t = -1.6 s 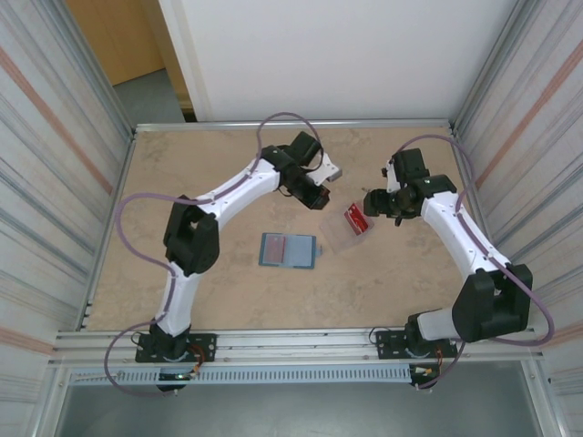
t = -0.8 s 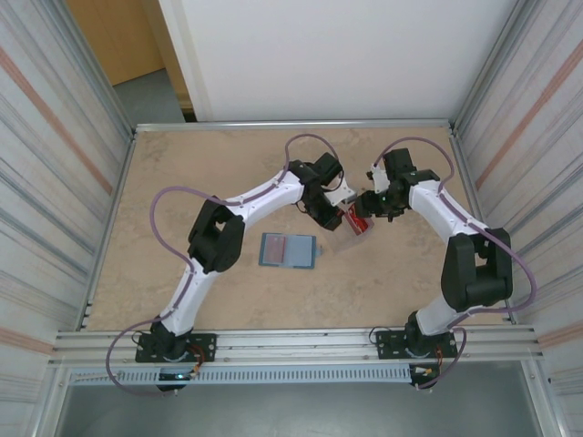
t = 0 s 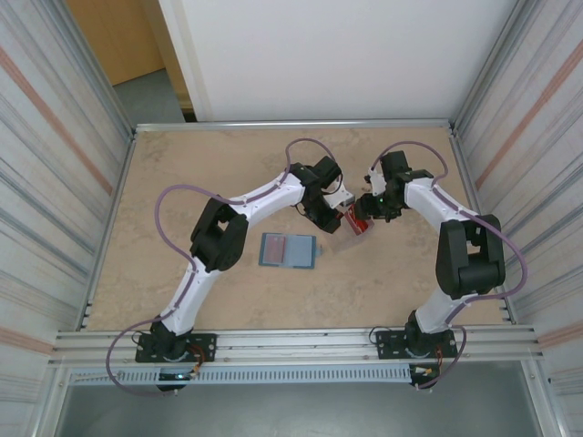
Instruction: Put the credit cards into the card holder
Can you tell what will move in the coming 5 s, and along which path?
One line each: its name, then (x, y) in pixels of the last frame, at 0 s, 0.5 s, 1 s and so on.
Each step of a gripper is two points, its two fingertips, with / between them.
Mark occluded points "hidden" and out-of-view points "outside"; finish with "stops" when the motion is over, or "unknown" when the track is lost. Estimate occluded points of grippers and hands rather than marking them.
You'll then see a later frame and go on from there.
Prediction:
red credit card: (356, 218) (357, 218) (358, 217) (359, 216) (360, 215) (361, 211) (362, 206) (355, 208) (338, 202) (312, 193) (298, 191)
robot's left gripper: (335, 232)/(335, 232) (336, 232)/(336, 232) (336, 233)/(336, 233) (336, 233)/(336, 233) (336, 233)/(336, 233) (336, 233)/(336, 233) (333, 225)/(336, 228) (297, 199)/(311, 211) (269, 187)/(285, 196) (271, 185)/(276, 184) (286, 191)/(287, 192)
robot's right gripper: (358, 215)/(372, 214) (360, 214)/(374, 213) (362, 212)/(375, 211) (362, 212)/(370, 211) (364, 210)/(368, 209) (364, 208)/(364, 208) (369, 200)/(369, 200) (363, 206)/(363, 206) (347, 200)/(347, 200) (321, 189)/(321, 189) (298, 194)/(298, 194)

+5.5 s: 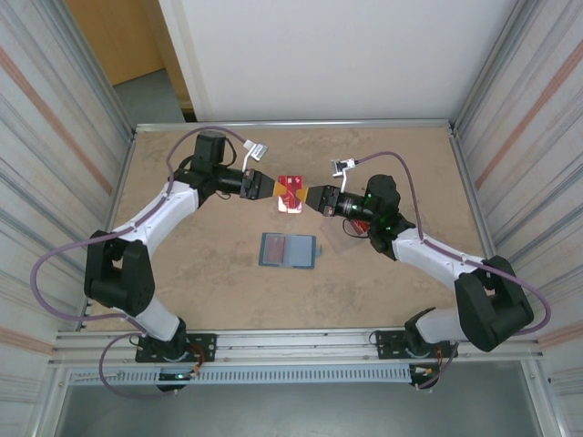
red credit card: (290, 194) (291, 195) (294, 199) (299, 209) (302, 240) (297, 248) (294, 249) stops
robot's left gripper: (285, 192)/(285, 192) (286, 193)/(286, 193) (287, 195)/(287, 195) (270, 193)/(273, 193) (259, 238)/(259, 238) (270, 247)/(271, 247) stops
robot's right gripper: (298, 192)/(298, 192) (301, 194)/(302, 195) (295, 197)/(295, 197) (306, 210)/(306, 210) (307, 241)/(307, 241) (298, 245)/(298, 245) (297, 249)/(297, 249) (295, 248)/(295, 248) (294, 248)/(294, 248) (295, 248)/(295, 248) (294, 244)/(294, 244)

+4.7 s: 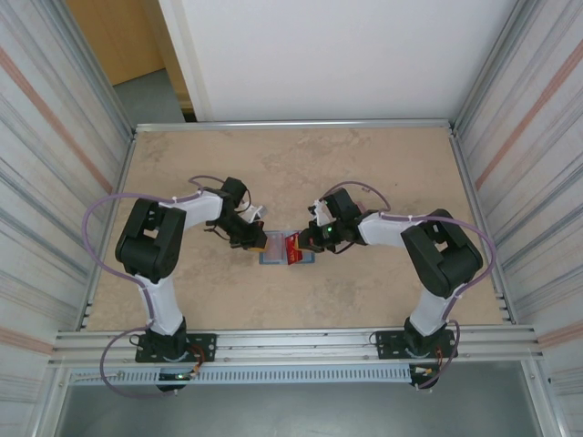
red credit card: (293, 249) (291, 247) (291, 248) (290, 247) (288, 246) (286, 246) (285, 248) stops
robot's right gripper: (296, 246)/(296, 246) (293, 246)/(293, 246) (294, 245)/(294, 245) (294, 247)/(294, 247) (291, 243)/(291, 243) (288, 243)/(288, 243) (288, 247)/(292, 248) stops

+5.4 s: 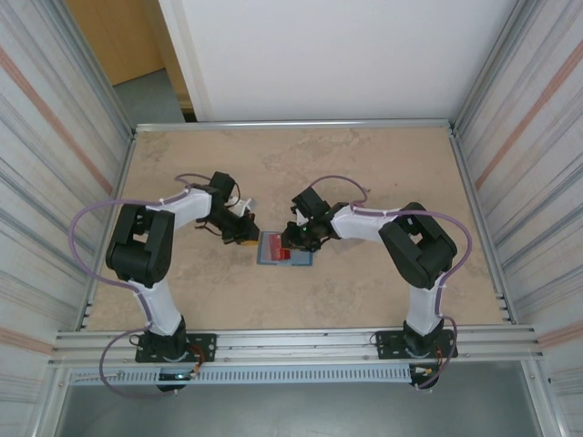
robot's left gripper: (260, 242)/(260, 242) (264, 253)/(264, 253) (266, 254)/(266, 254) (264, 252)/(264, 251) (262, 253)/(262, 253) (263, 254)/(264, 254) (260, 250)/(260, 250) (264, 240)/(264, 240) (297, 239)/(308, 250) (292, 246)/(302, 258) (295, 249)/(303, 259)
robot's right gripper: (283, 246)/(288, 246) (281, 248)/(286, 249) (280, 250)/(286, 250) (279, 250)/(286, 251) (279, 250)/(286, 251) (275, 249)/(282, 250) (286, 245)/(294, 245) (312, 229)/(322, 228) (334, 231)/(350, 231) (350, 230)/(375, 234) (349, 236)/(373, 240)

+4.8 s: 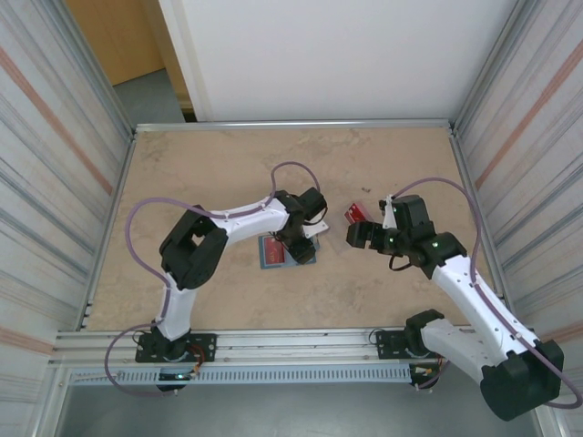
robot's left gripper: (295, 247)/(304, 259) (295, 250)/(300, 256) (296, 251)/(296, 251) (294, 250)/(294, 250) (293, 249)/(293, 249) (292, 249)/(292, 249) (292, 249)/(292, 249) (288, 244)/(295, 249) (255, 219)/(265, 225) (235, 214)/(246, 217) (248, 225)/(251, 226)
robot's right gripper: (350, 234)/(375, 238) (348, 235)/(371, 239) (336, 239)/(358, 242) (313, 245)/(324, 249) (301, 248)/(310, 252) (299, 240)/(305, 243) (295, 233)/(299, 235) (294, 235)/(294, 235) (276, 236)/(283, 239) (264, 244)/(273, 247) (262, 246)/(267, 247)

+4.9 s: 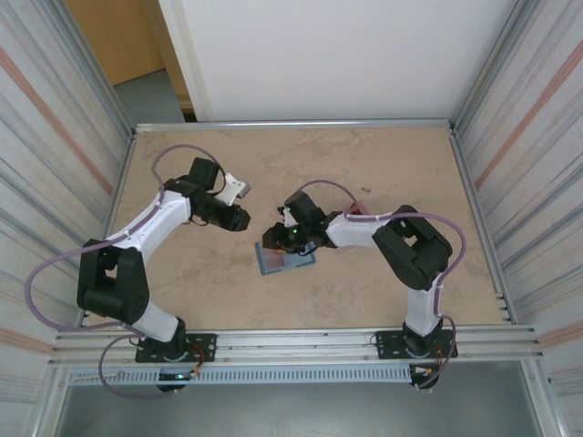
red credit card: (271, 256) (271, 256) (271, 256) (271, 252) (271, 245) stops
robot's left gripper: (243, 222)/(249, 224) (256, 240)/(256, 240) (267, 248)/(267, 248) (268, 258)/(268, 258) (268, 242)/(268, 243) (313, 199)/(313, 199) (330, 213)/(330, 213) (339, 221)/(339, 221) (334, 230)/(334, 231) stops
robot's right gripper: (263, 245)/(271, 247) (262, 260)/(263, 260) (277, 248)/(284, 248) (334, 221)/(350, 221) (366, 221)/(383, 222) (375, 205)/(393, 205) (374, 202)/(395, 202) (362, 214)/(377, 213) stops

